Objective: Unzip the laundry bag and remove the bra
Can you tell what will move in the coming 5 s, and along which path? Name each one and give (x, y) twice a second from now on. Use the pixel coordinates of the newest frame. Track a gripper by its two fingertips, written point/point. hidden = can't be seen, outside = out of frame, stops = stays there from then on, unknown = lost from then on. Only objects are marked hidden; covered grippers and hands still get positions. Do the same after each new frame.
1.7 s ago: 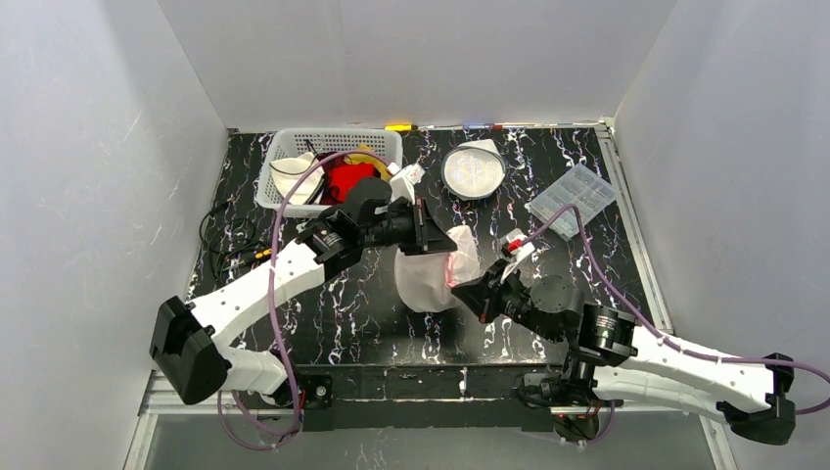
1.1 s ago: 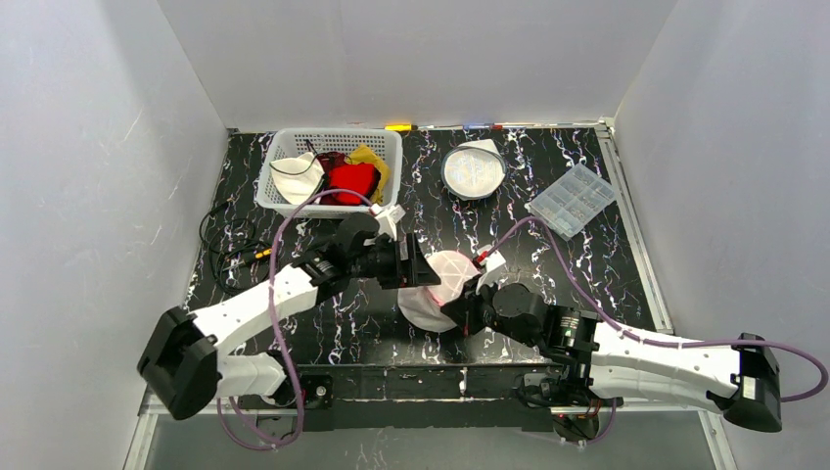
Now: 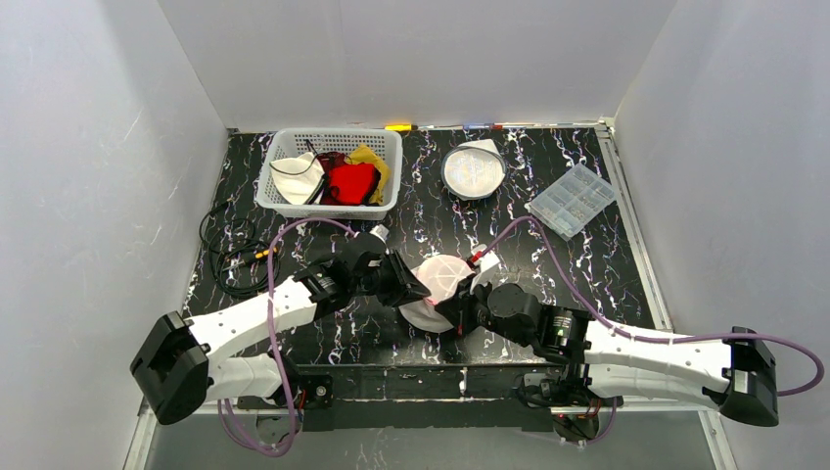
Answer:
white mesh laundry bag with pink trim: (437, 293) (444, 289) (452, 285) (452, 291) (448, 297) (445, 302) (445, 301) (447, 293) (451, 285) (452, 297) (454, 306)
robot's left gripper: (425, 295)/(429, 292) (425, 292)/(427, 291) (443, 264)/(445, 263) (442, 278)/(447, 277) (402, 289)/(428, 278) (421, 299)/(438, 286) (434, 292)/(436, 291) (428, 284)/(430, 283) (460, 250)/(461, 250) (430, 283)/(435, 281) (409, 292)/(432, 280)
robot's right gripper: (436, 305)/(436, 305) (454, 304)/(454, 304) (462, 295)/(462, 295) (451, 308)/(451, 308) (445, 307)/(445, 307) (439, 309)/(439, 309) (441, 309)/(441, 309) (460, 305)/(460, 305) (460, 294)/(460, 294) (453, 308)/(453, 308) (448, 308)/(448, 308)

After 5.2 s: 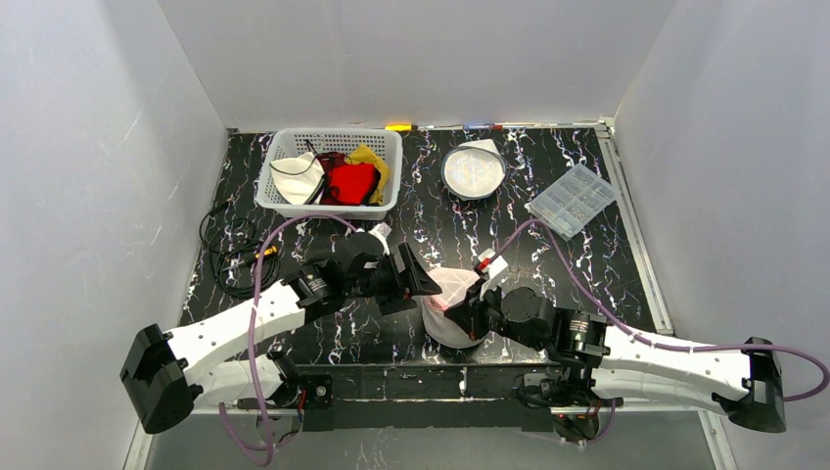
white mesh laundry bag with pink trim: (455, 306) (456, 308) (442, 300) (448, 284) (451, 285) (450, 289) (449, 291) (452, 293) (450, 287) (446, 285) (453, 301)
robot's left gripper: (418, 303)/(440, 289) (433, 296)/(440, 291) (425, 283)/(426, 282) (428, 256)/(429, 256) (417, 271)/(437, 262) (392, 299)/(417, 280) (423, 299)/(441, 284) (432, 286)/(433, 285) (429, 275)/(431, 274) (442, 266)/(447, 264) (397, 280)/(421, 269)
robot's right gripper: (446, 310)/(446, 310) (446, 311)/(446, 311) (457, 305)/(457, 305) (467, 299)/(467, 299) (459, 304)/(459, 304) (453, 306)/(453, 306) (444, 312)/(444, 312) (451, 308)/(451, 308) (469, 303)/(469, 303) (451, 304)/(451, 304) (446, 304)/(446, 304)

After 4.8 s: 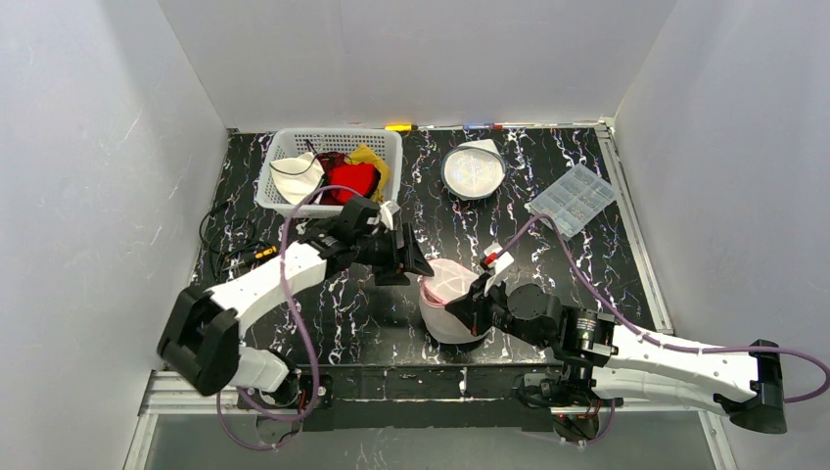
white mesh laundry bag with pink trim: (453, 301) (453, 301) (454, 302) (452, 297) (449, 276) (451, 302) (450, 303) (451, 303) (446, 310) (441, 312) (436, 313)
beige-pink bra: hidden hidden hidden hidden hidden hidden (446, 306) hidden hidden hidden (432, 317)
robot's left gripper: (411, 282)/(433, 273) (402, 303)/(425, 286) (429, 293)/(442, 283) (427, 285)/(428, 284) (432, 258)/(434, 257) (420, 285)/(435, 278) (394, 291)/(415, 272) (424, 304)/(448, 281) (444, 291)/(446, 290) (442, 289)/(443, 288) (427, 288)/(428, 287)
robot's right gripper: (446, 304)/(446, 304) (443, 305)/(443, 305) (441, 307)/(441, 307) (455, 305)/(455, 305) (469, 301)/(469, 301) (459, 301)/(459, 301) (455, 301)/(455, 301) (452, 302)/(452, 302) (455, 303)/(455, 303) (460, 303)/(460, 303) (468, 305)/(468, 305)

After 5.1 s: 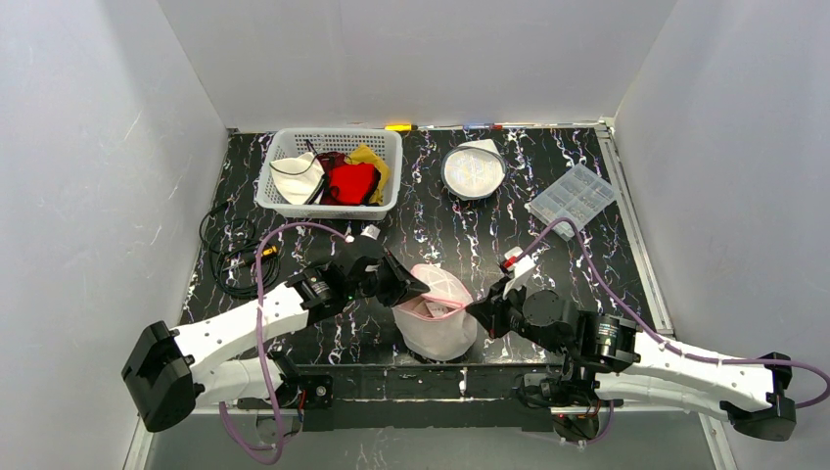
white mesh laundry bag with pink trim: (434, 313) (429, 312) (408, 296) (439, 266) (451, 265) (454, 264) (451, 263) (451, 265) (450, 268) (455, 272) (460, 280)
beige-pink bra: (432, 317) (424, 319) (399, 312) (433, 275) (444, 276) (443, 271) (437, 266) (436, 267) (436, 268) (436, 269) hidden
robot's left gripper: (425, 288)/(427, 286) (421, 290)/(422, 289) (425, 235)/(426, 235) (438, 230)/(440, 230) (458, 246)/(461, 247) (486, 273)/(487, 275) (483, 271)/(485, 273) (494, 284)/(495, 286) (488, 291)/(489, 292) (472, 279)/(493, 297) (401, 247)/(432, 261)
robot's right gripper: (468, 305)/(468, 305) (461, 303)/(482, 292) (468, 292)/(492, 284) (475, 289)/(498, 282) (495, 281)/(522, 279) (508, 265)/(535, 271) (503, 253)/(536, 263) (491, 246)/(520, 257) (480, 242)/(508, 253) (496, 250)/(496, 250) (498, 263)/(498, 263)

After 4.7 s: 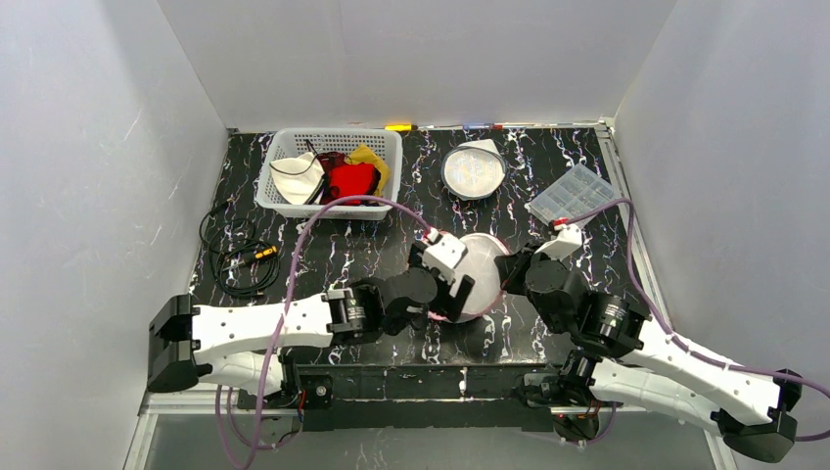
white mesh laundry bag with pink trim: (460, 277) (459, 282) (458, 287) (436, 269) (437, 273) (448, 286) (442, 288) (434, 286) stops
beige-pink bra: hidden hidden (436, 284) (417, 271) (414, 274) (417, 282) (411, 285) (405, 286) stops
robot's left gripper: (441, 265)/(470, 286) (401, 247)/(429, 262) (412, 258)/(413, 259) (390, 234)/(392, 235) (385, 260)/(387, 260) (388, 267)/(390, 267) (377, 275)/(378, 275) (369, 283)/(370, 282) (365, 293)/(366, 293) stops
robot's right gripper: (498, 257)/(498, 257) (499, 267)/(499, 267) (497, 271)/(497, 271) (486, 236)/(486, 236) (515, 237)/(515, 237) (522, 248)/(552, 248) (426, 274)/(447, 265) (392, 290)/(417, 281) (376, 287)/(406, 277) (371, 283)/(402, 274) (393, 280)/(405, 277)

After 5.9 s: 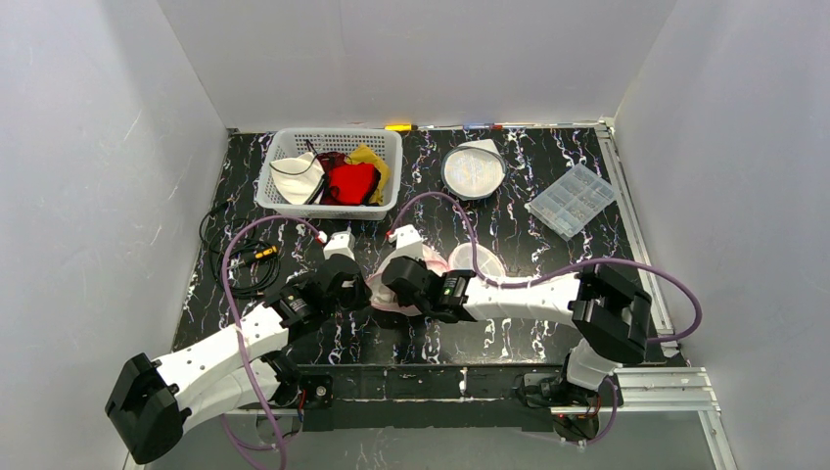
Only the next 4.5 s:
beige-pink bra: (402, 283) (403, 289) (406, 286) (423, 264) (434, 248) (440, 246) (445, 247) (447, 243) (431, 222) (373, 115)
robot's left gripper: (368, 290)/(370, 290) (371, 286)/(372, 286) (380, 281)/(381, 281) (372, 277)/(392, 273) (377, 262)/(412, 245) (409, 269)/(444, 249) (426, 266)/(447, 255) (436, 262)/(439, 261) (416, 226)/(419, 225) (359, 121)/(362, 121)
robot's right gripper: (400, 283)/(400, 283) (403, 284)/(403, 284) (406, 289)/(406, 289) (431, 275)/(431, 275) (446, 262)/(446, 262) (444, 266)/(444, 266) (441, 268)/(441, 268) (423, 289)/(445, 252) (435, 268)/(462, 226) (454, 266)/(489, 243)

